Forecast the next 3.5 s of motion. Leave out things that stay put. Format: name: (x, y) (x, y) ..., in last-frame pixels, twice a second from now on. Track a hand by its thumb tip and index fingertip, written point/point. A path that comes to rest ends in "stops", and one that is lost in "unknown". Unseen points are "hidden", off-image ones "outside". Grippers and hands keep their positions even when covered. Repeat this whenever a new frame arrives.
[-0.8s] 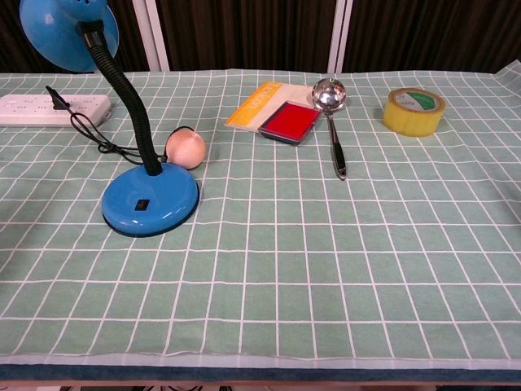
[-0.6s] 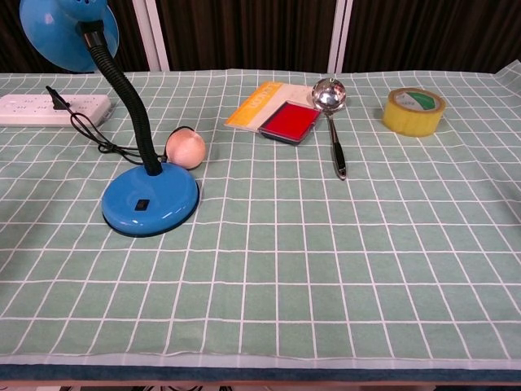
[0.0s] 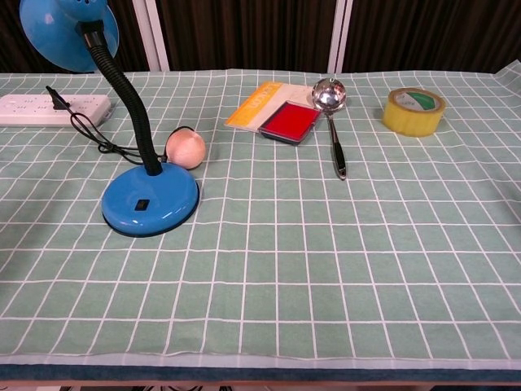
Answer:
left robot hand: outside outside (27, 219)/(86, 155) (74, 246)/(130, 191) (84, 252)/(137, 200) (85, 257)/(138, 205) (86, 257)/(139, 207) (81, 261)/(133, 210)

